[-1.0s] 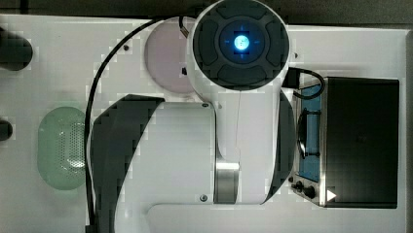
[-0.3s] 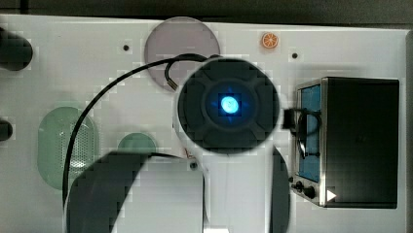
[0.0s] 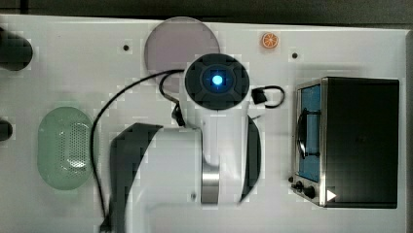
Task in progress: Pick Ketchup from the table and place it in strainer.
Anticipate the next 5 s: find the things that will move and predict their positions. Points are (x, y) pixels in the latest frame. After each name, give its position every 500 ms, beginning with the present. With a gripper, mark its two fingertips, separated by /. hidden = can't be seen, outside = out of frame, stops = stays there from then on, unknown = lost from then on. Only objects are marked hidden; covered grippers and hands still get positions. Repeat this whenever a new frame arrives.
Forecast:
red ketchup bottle: hidden (194, 134) (194, 134) (195, 134) (195, 133) (193, 132) hidden (130, 120) (83, 140) (75, 148) (75, 153)
gripper: (225, 139)/(190, 123) (223, 138)/(192, 138) (218, 128)/(189, 131) (212, 142)/(186, 145) (213, 143)/(192, 145) (214, 145)/(194, 148) (210, 130)/(186, 133) (161, 127)/(133, 130) (98, 152)/(72, 155) (67, 156)/(41, 156) (76, 161)/(44, 157)

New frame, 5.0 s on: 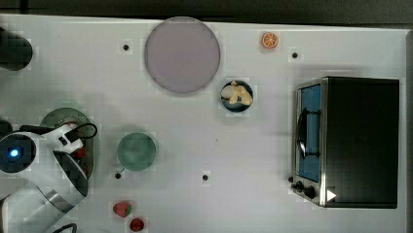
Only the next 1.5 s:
gripper: (76, 161)/(45, 158) (76, 134)/(41, 127) (145, 108)/(109, 87) (242, 128)/(214, 92)

